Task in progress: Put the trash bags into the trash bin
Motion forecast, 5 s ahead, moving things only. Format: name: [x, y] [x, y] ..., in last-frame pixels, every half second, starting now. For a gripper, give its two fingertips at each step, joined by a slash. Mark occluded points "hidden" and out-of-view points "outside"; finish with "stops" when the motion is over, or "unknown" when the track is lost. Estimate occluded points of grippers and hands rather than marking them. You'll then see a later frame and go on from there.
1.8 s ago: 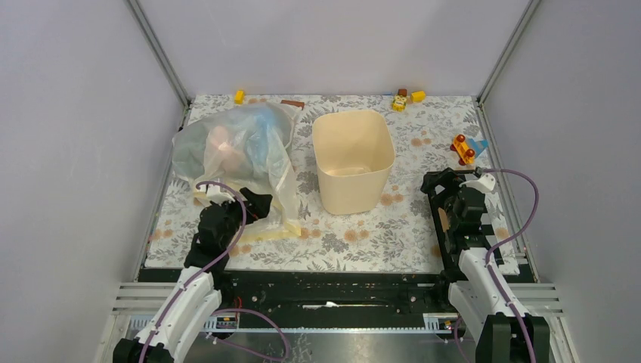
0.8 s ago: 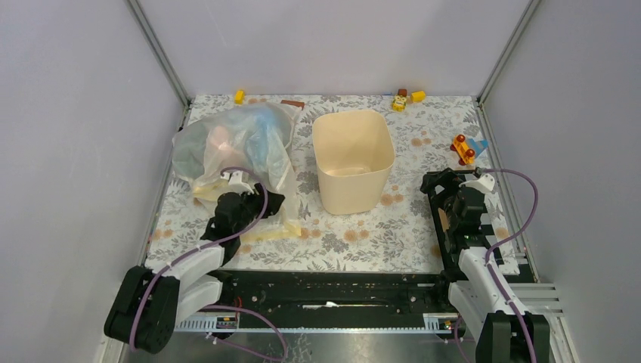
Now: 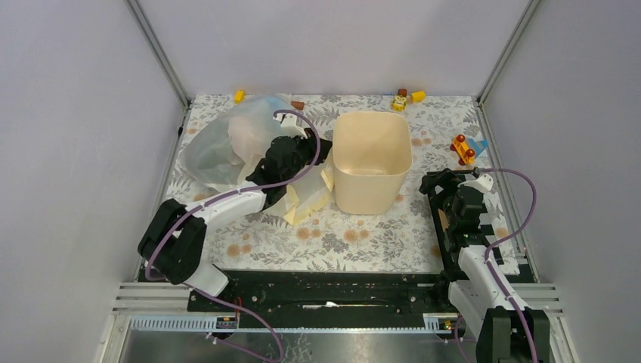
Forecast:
robot's left gripper: [327, 142]/[330, 142] [267, 167]/[285, 163] [253, 195]/[274, 184] [250, 193]/[266, 179] [239, 189]/[258, 178] [242, 188]/[267, 181] [251, 187]/[255, 186] [260, 169]/[260, 169] [267, 169]/[267, 169] [263, 178]/[263, 178] [262, 174]/[262, 174]
robot's right gripper: [425, 177]/[445, 190] [423, 177]/[443, 190] [422, 177]/[442, 190] [422, 177]/[442, 190] [422, 176]/[442, 189] [422, 177]/[442, 190] [422, 177]/[442, 190] [427, 166]/[448, 176] [422, 153]/[441, 154] [350, 170]/[365, 162] [288, 209]/[299, 198]

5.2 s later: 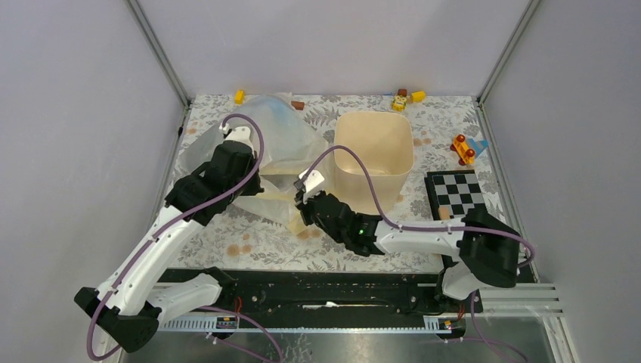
cream plastic trash bin: [374, 161] [374, 161] [374, 161] [377, 159] [378, 160] [382, 161] [393, 163] stops
pink trash bag: [250, 146] [250, 146] [250, 147] [250, 148] [251, 149] [257, 159] [268, 177] [287, 186] [335, 186] [352, 210] [365, 228]
robot's left gripper: [259, 179]/[259, 179] [250, 175]/[250, 175] [249, 172]/[249, 172] [243, 169]/[243, 169] [245, 173]/[245, 173] [243, 168]/[243, 168] [243, 169]/[243, 169] [246, 179]/[246, 179] [264, 205]/[264, 205] [239, 180]/[239, 180] [248, 172]/[263, 162]
robot's right gripper: [296, 197]/[296, 197] [282, 203]/[282, 203] [263, 206]/[266, 204] [263, 172]/[279, 165] [247, 152]/[267, 146] [265, 161]/[265, 161] [270, 184]/[270, 184] [289, 186]/[289, 186] [338, 183]/[339, 183] [364, 203]/[365, 203] [391, 202]/[391, 202]

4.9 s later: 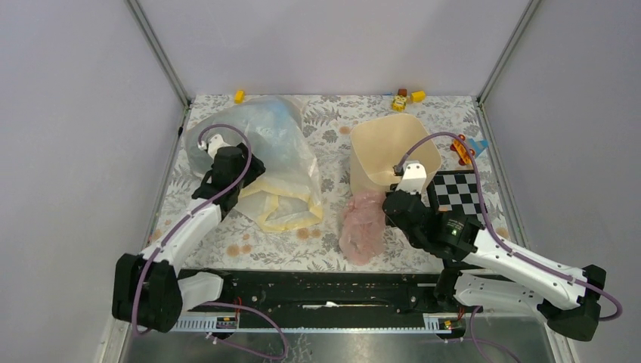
cream plastic trash bin: [394, 163] [394, 163] [386, 149] [373, 124] stops
pink trash bag: [364, 227] [375, 237] [367, 226] [341, 188] [361, 206] [363, 205] [361, 204] [361, 203] [363, 203] [365, 202] [356, 197]
robot's left gripper: [246, 173]/[260, 162] [269, 185]/[285, 178] [276, 192]/[292, 186] [283, 197]/[299, 193] [322, 210]/[336, 214] [326, 218]/[345, 224] [325, 205]/[342, 205] [336, 207]/[336, 207] [330, 210]/[330, 210] [301, 192]/[301, 192] [286, 189]/[286, 189]
robot's right gripper: [389, 202]/[389, 202] [402, 206]/[402, 206] [388, 191]/[388, 191] [367, 166]/[367, 166] [386, 192]/[402, 195] [382, 203]/[403, 203] [380, 207]/[400, 210] [387, 212]/[408, 218] [384, 218]/[392, 220] [416, 202]/[416, 202] [410, 195]/[429, 201]

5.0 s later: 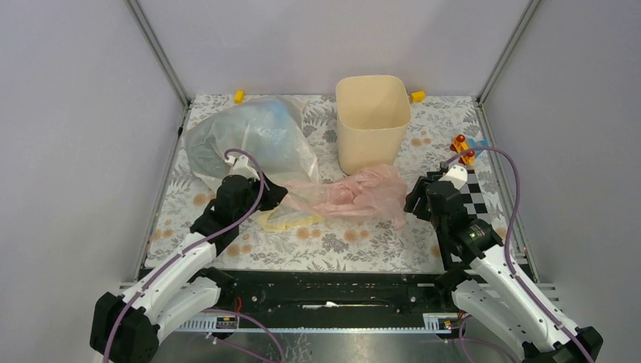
pink trash bag: [356, 197] [349, 198] [353, 197] [352, 183] [336, 194] [339, 205] [331, 201] [327, 196] [334, 202] stops
robot's left gripper: [287, 190]/[287, 190] [292, 196]/[292, 196] [286, 192]/[286, 192] [266, 177]/[266, 177] [267, 177]/[267, 177] [284, 181]/[284, 181] [274, 167]/[274, 167] [259, 163]/[259, 163] [293, 176]/[293, 176] [298, 171]/[298, 171] [302, 173]/[302, 173]
robot's right gripper: [408, 196]/[427, 201] [377, 214]/[402, 215] [398, 214]/[399, 214] [425, 185]/[425, 185] [401, 186]/[422, 188] [367, 222]/[391, 217] [369, 225]/[396, 221] [396, 212]/[401, 213] [381, 199]/[400, 197] [343, 203]/[343, 203] [339, 210]/[339, 210]

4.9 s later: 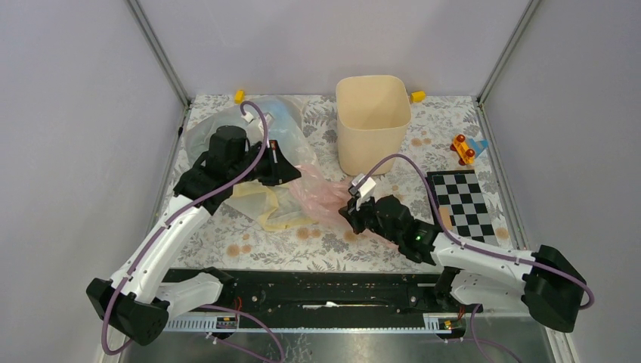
pink trash bag: [335, 204] [335, 202] [321, 191] [345, 217] [339, 212] [344, 225] [347, 218] [366, 226] [356, 221] [349, 222] [347, 224]
robot's left gripper: [301, 173]/[301, 173] [311, 168]/[311, 168] [306, 154]/[306, 154] [352, 180]/[352, 180] [360, 174]/[360, 174] [360, 183]/[360, 183] [382, 206]/[382, 206] [386, 207]/[386, 207] [360, 169]/[360, 169] [337, 179]/[337, 179] [332, 181]/[332, 181]
robot's right gripper: [340, 209]/[340, 209] [335, 220]/[335, 220] [344, 215]/[344, 215] [374, 203]/[374, 203] [345, 218]/[345, 218] [326, 225]/[326, 225] [328, 214]/[328, 214] [375, 193]/[375, 193] [361, 202]/[361, 202] [346, 214]/[346, 214] [333, 228]/[333, 228]

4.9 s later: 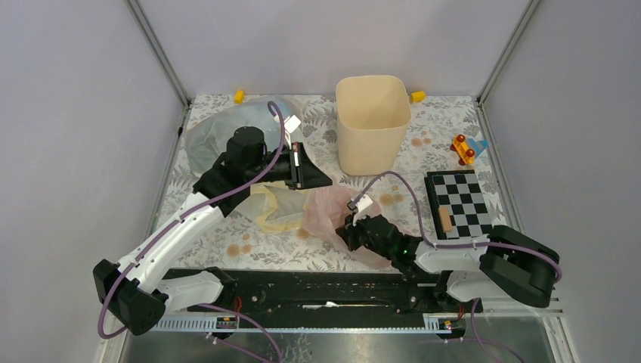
pink trash bag: [347, 224] [348, 224] [346, 217] [344, 214] [373, 206] [376, 201] [371, 198] [360, 199] [349, 200] [338, 199] [334, 199]
robot's left gripper: [332, 181]/[332, 181] [332, 182]/[332, 182] [342, 160]/[342, 160] [356, 160]/[356, 160] [324, 184]/[324, 184] [302, 188]/[302, 188] [319, 191]/[319, 191] [310, 174]/[310, 174] [289, 168]/[289, 168] [279, 160]/[300, 160] [270, 171]/[299, 172]
robot's right gripper: [336, 229]/[336, 229] [331, 228]/[331, 228] [324, 227]/[324, 227] [333, 224]/[333, 224] [385, 196]/[385, 196] [421, 198]/[421, 198] [390, 194]/[399, 194] [346, 184]/[362, 181] [357, 194]/[381, 187] [367, 223]/[388, 220] [319, 221]/[337, 220]

